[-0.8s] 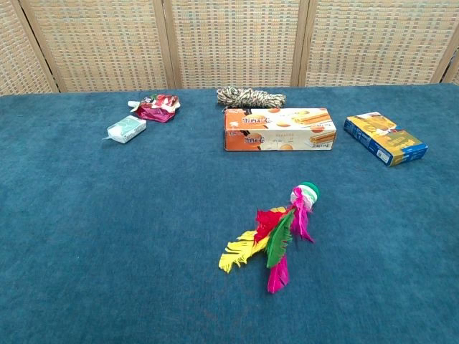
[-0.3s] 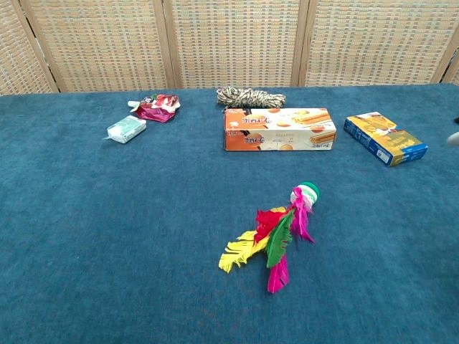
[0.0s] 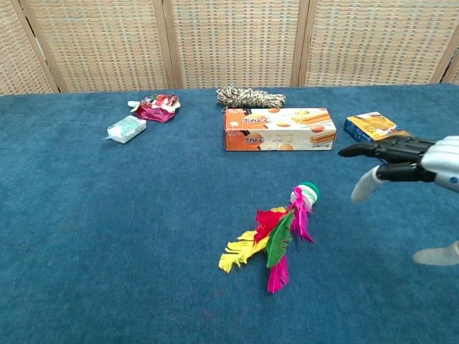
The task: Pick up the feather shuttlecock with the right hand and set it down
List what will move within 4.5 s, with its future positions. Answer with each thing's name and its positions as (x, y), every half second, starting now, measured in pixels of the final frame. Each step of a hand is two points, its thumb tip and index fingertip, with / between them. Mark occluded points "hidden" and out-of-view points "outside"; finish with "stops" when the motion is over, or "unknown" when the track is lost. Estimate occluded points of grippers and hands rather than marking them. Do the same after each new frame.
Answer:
colorful feather shuttlecock: (275, 232) (274, 231) (270, 226) (273, 236) (273, 236) (273, 236) (266, 233) (260, 223) (274, 183) (301, 165)
right five-fingered robot hand: (415, 257)/(355, 199) (315, 262)/(288, 243) (289, 246)/(267, 228) (313, 232)/(290, 214) (287, 259)/(265, 242) (278, 249)/(270, 242) (265, 236)/(259, 232) (253, 212)/(249, 209) (281, 159)/(278, 152) (322, 139)/(306, 101)

